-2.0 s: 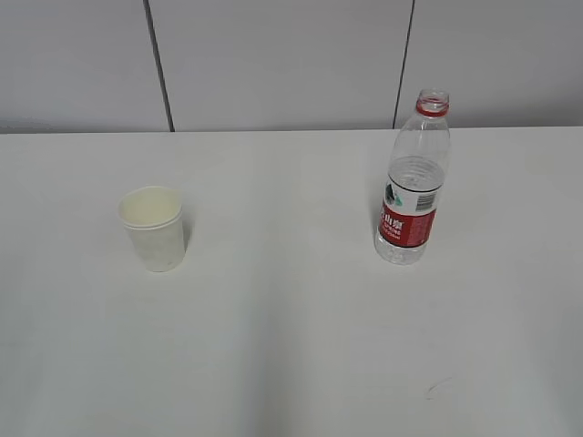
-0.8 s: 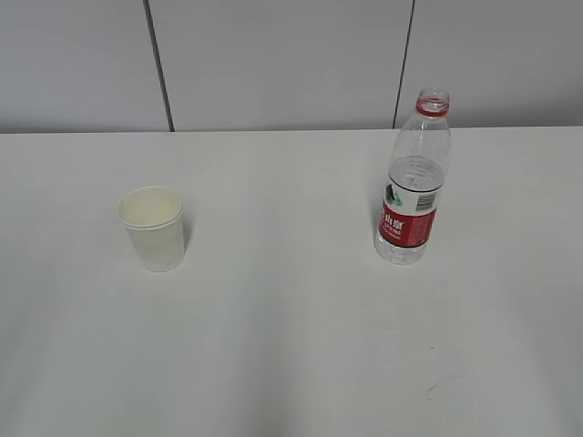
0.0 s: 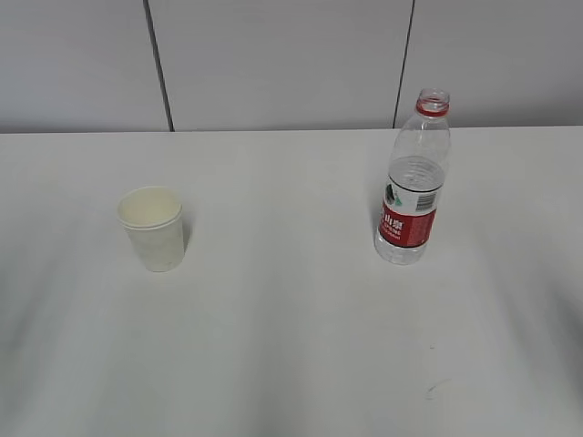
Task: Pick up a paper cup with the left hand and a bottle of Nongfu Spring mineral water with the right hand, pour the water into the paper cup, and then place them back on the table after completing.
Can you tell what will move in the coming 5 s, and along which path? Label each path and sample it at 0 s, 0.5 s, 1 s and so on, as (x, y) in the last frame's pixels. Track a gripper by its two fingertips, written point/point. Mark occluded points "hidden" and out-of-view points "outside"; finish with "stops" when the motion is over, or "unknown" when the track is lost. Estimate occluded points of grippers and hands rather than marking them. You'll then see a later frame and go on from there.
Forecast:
robot's left gripper: outside outside (42, 223)/(75, 232) (89, 277)/(118, 289) (99, 264)/(142, 283) (128, 242)/(173, 258) (149, 231)/(187, 243) (156, 231)/(180, 239) stops
robot's right gripper: outside outside outside outside outside outside outside outside outside (473, 217)/(526, 209) (419, 223)/(463, 215)

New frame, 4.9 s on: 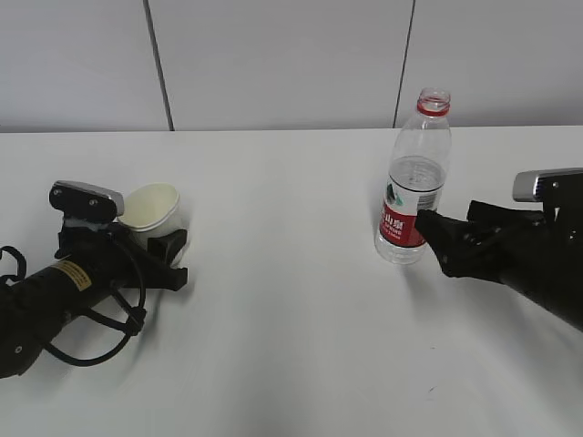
white paper cup: (153, 225) (153, 225) (153, 225) (153, 225) (181, 238) (215, 254) (267, 253) (290, 248) (303, 257) (310, 265) (313, 270)
clear water bottle with red label: (414, 181) (414, 181) (411, 177) (408, 172) (406, 171) (406, 170) (404, 170) (400, 169) (397, 164) stops
robot's left gripper: (156, 231)/(180, 239) (156, 231)/(180, 238) (156, 231)/(180, 238) (157, 231)/(180, 239) (165, 234)/(188, 243) (216, 255)/(234, 270) (276, 256)/(294, 275) (295, 248)/(313, 266) (310, 259)/(328, 280) (316, 266)/(333, 289) (320, 272)/(336, 296)
robot's right gripper: (423, 219)/(467, 212) (406, 205)/(448, 197) (393, 180)/(433, 169) (379, 186)/(417, 175) (383, 186)/(415, 177) (386, 185)/(415, 175) (384, 191)/(412, 170) (389, 198)/(411, 169) (386, 180)/(404, 145) (388, 180)/(402, 142) (389, 171)/(399, 133)

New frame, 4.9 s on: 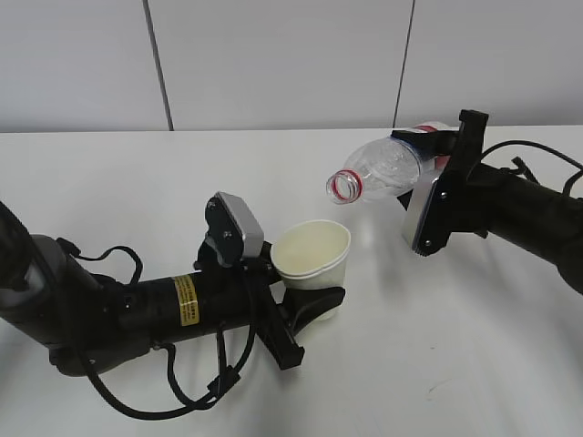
robot's right gripper: (389, 174)/(399, 136) (390, 169)/(398, 132) (392, 166)/(398, 130) (393, 166)/(399, 129) (393, 165)/(399, 129) (393, 163)/(399, 127) stops

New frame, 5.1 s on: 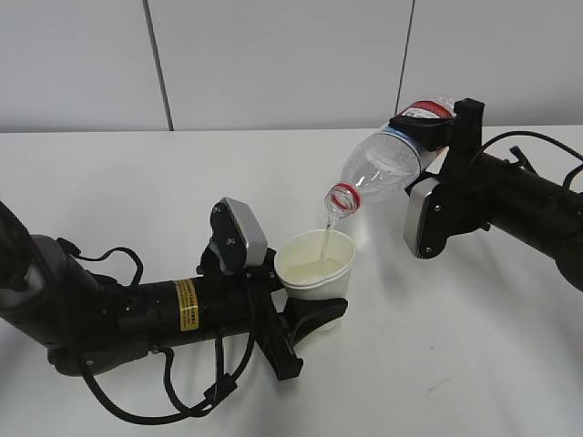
white paper cup: (316, 280) (314, 277) (312, 273) (311, 270) (305, 268) (273, 250) (218, 225) (184, 208) (163, 193) stops
clear water bottle with red label: (393, 155) (396, 151) (400, 147) (404, 143) (416, 136) (422, 133) (422, 140) stops
robot's left gripper: (323, 280)/(338, 305) (322, 278)/(338, 303) (320, 275)/(336, 299) (317, 271)/(334, 294) (312, 272)/(329, 294) (282, 253)/(300, 271) (220, 226)/(238, 240) (177, 209)/(198, 220) (166, 197)/(188, 205) (166, 199)/(188, 207) (156, 197)/(189, 207)
robot's right gripper: (394, 160)/(399, 124) (391, 161)/(399, 124) (389, 165)/(399, 127) (388, 159)/(412, 125) (391, 154)/(421, 136) (394, 151)/(424, 139) (394, 157)/(424, 147) stops

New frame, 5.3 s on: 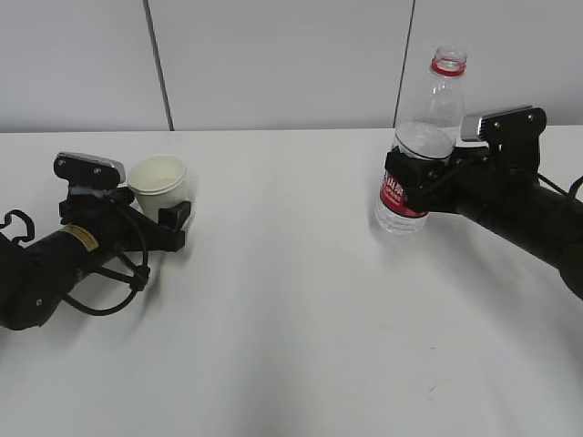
clear water bottle with red label: (422, 145) (422, 147) (416, 151) (409, 154) (406, 156) (403, 158) stops
robot's left gripper: (145, 199)/(183, 209) (126, 227)/(166, 238) (124, 242)/(163, 255) (126, 234)/(165, 247) (126, 234)/(165, 247) (128, 235)/(167, 248) (129, 235)/(167, 249) (128, 237)/(166, 251) (110, 209)/(150, 222) (27, 265)/(77, 269) outside
robot's right gripper: (394, 160)/(424, 151) (394, 160)/(424, 151) (388, 165)/(417, 158) (383, 171)/(411, 165) (383, 172)/(411, 166) (374, 186)/(413, 175) (377, 203)/(417, 192) (397, 204)/(440, 192) (430, 223)/(476, 213) (469, 250)/(512, 252) (464, 259)/(505, 254)

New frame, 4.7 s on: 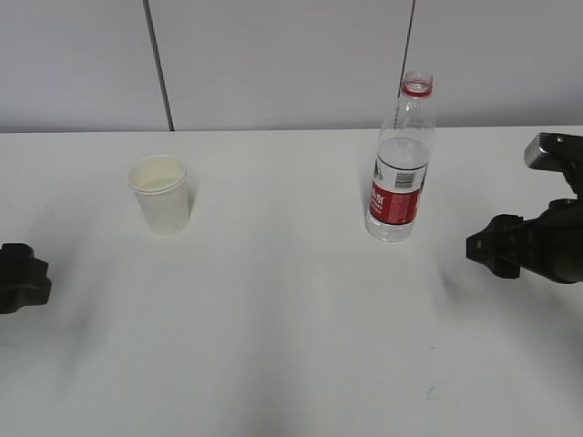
robot's left gripper: outside/(34, 290) outside outside outside outside stops
robot's right gripper: (469, 250)/(511, 250) (464, 261)/(505, 255) (464, 261)/(505, 256) (464, 260)/(505, 256) (464, 260)/(505, 256) (464, 260)/(505, 257) (464, 260)/(505, 257) (476, 259)/(519, 256) (482, 261)/(526, 255) (492, 259)/(536, 252) (507, 262)/(553, 254)

